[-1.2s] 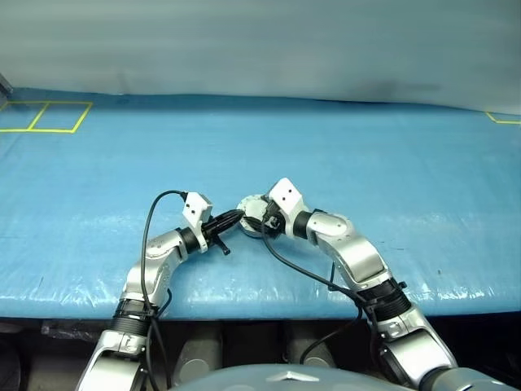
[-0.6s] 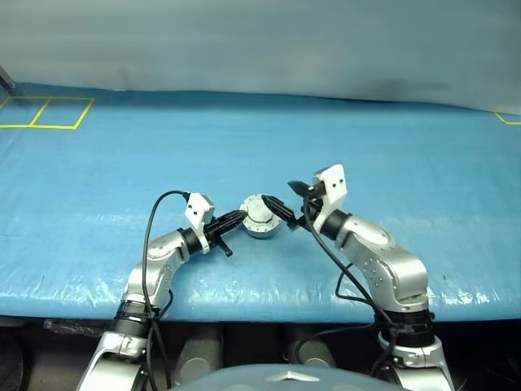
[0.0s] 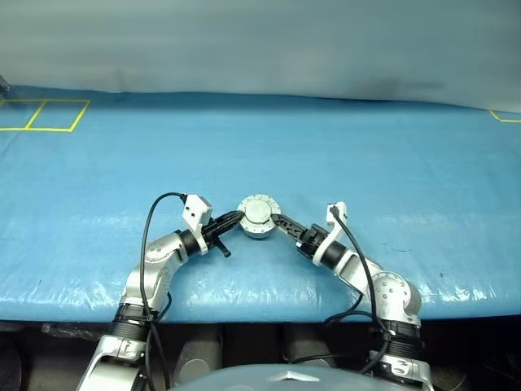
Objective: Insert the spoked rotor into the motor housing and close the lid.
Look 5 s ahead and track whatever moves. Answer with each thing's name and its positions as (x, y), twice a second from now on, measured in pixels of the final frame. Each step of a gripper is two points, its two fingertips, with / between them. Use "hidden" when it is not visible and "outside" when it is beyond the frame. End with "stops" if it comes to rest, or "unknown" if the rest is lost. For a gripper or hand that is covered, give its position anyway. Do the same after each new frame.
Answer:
round silver motor housing: (259, 216) (258, 217) (257, 218) (256, 218) (256, 217) (256, 217) (256, 208) (258, 188) (258, 179) (255, 180) (239, 191)
left gripper: (243, 212)/(245, 214) (242, 211)/(244, 214) (241, 211)/(243, 213) (241, 211)/(242, 214) (240, 212)/(241, 215) (239, 213)/(241, 215) (240, 209)/(241, 213) (241, 200)/(241, 206) (244, 191)/(245, 201) (246, 182)/(246, 199) (246, 182)/(244, 202)
right gripper: (271, 215)/(274, 226) (265, 213)/(269, 225) (264, 212)/(268, 225) (264, 211)/(268, 224) (268, 211)/(270, 224) (268, 211)/(270, 224) (269, 202)/(272, 216) (274, 183)/(275, 198) (273, 177)/(275, 192) (270, 182)/(272, 197) (254, 193)/(258, 206)

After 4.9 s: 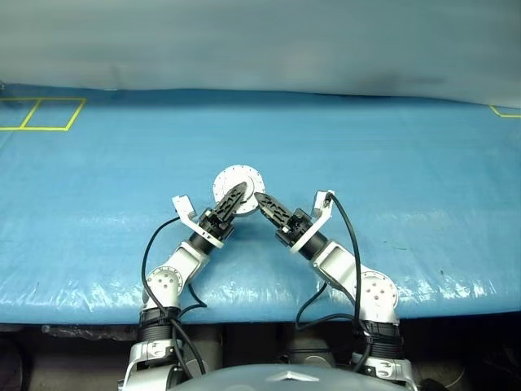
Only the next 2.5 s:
round silver motor housing: (239, 191) (239, 192) (217, 199) (151, 182) (133, 191) (135, 189)
left gripper: (246, 182)/(244, 201) (246, 184)/(244, 203) (221, 189)/(222, 204) (153, 169)/(156, 184) (72, 207)/(62, 243) (234, 178)/(260, 200)
right gripper: (254, 192)/(258, 205) (254, 194)/(258, 207) (250, 182)/(255, 198) (249, 195)/(255, 209) (252, 200)/(256, 213) (281, 198)/(300, 188)

